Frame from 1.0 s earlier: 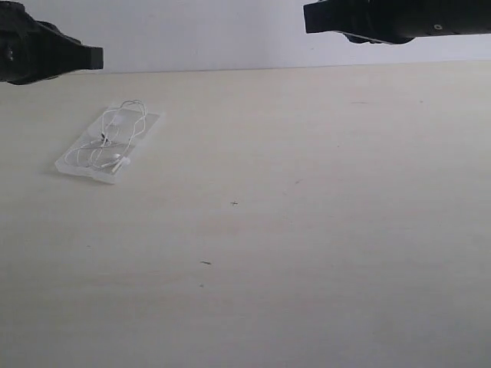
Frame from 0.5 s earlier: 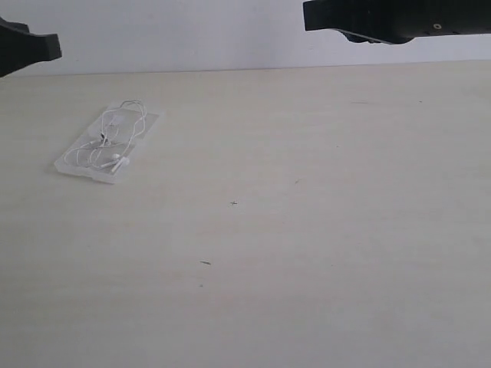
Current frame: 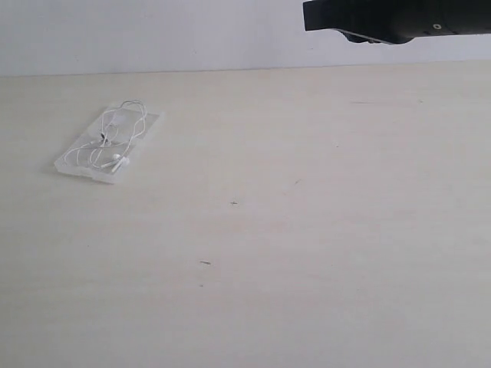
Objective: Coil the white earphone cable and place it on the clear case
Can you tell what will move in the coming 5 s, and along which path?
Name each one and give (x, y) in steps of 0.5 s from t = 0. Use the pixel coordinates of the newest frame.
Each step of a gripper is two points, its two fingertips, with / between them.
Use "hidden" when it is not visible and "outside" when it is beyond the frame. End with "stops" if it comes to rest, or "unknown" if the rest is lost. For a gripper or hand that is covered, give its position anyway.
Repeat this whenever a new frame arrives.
robot's right gripper: (316, 15)/(332, 12) (316, 15)/(332, 12) (316, 15)/(332, 12) (316, 15)/(332, 12) (319, 6)/(336, 3) outside outside outside outside outside outside

